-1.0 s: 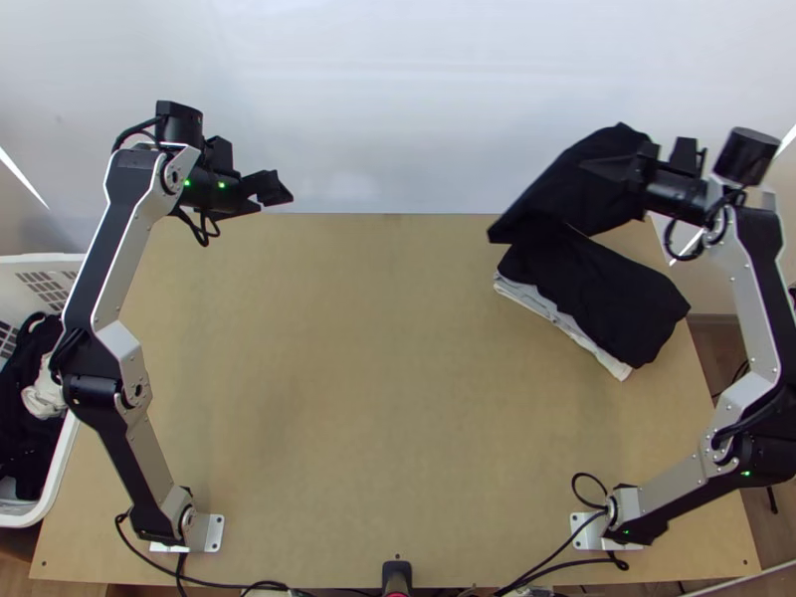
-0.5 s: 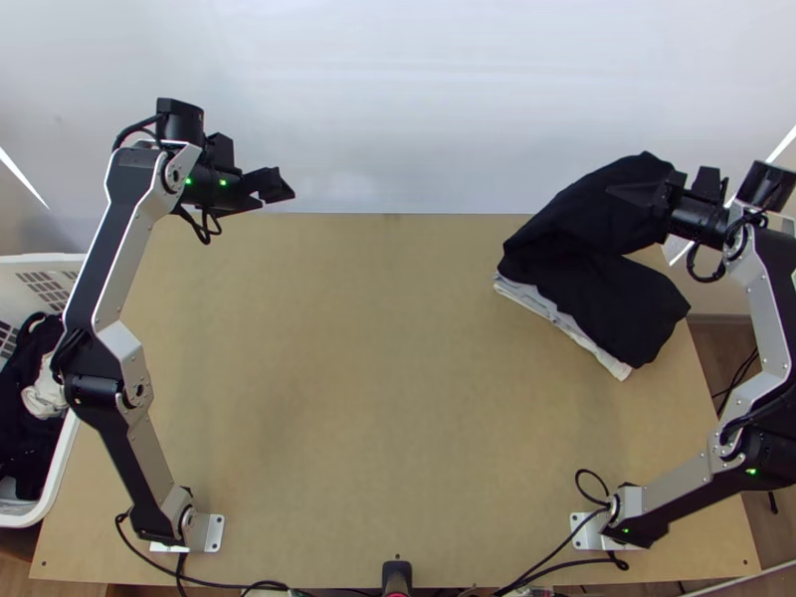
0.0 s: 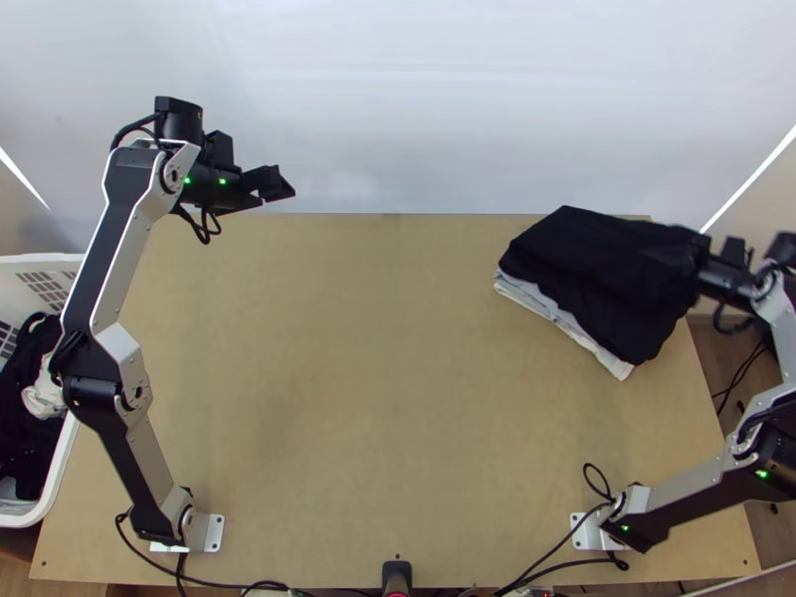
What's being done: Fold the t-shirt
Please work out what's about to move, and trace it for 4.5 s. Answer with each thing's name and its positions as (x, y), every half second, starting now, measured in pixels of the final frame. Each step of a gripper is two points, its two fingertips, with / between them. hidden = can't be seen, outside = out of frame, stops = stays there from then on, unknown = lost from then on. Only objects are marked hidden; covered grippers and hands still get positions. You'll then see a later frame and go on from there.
folded black t-shirt: (606, 257) (611, 276) (608, 277) (604, 279) stops
robot's left gripper: (261, 204)/(297, 194) (268, 203)/(303, 194) (264, 201)/(300, 192) (250, 196)/(286, 185) (211, 189)/(250, 175) (97, 154)/(148, 137) outside/(60, 188) (93, 263)/(153, 257) (147, 324)/(202, 325) (166, 355)/(216, 359)
robot's right gripper: (641, 251)/(641, 255) (664, 301)/(687, 323) (730, 268)/(790, 277) (637, 268)/(688, 274) (635, 266)/(686, 274) (705, 183)/(790, 191) (673, 277)/(767, 270) (590, 346)/(652, 332) (557, 362)/(606, 350) (558, 364)/(606, 356)

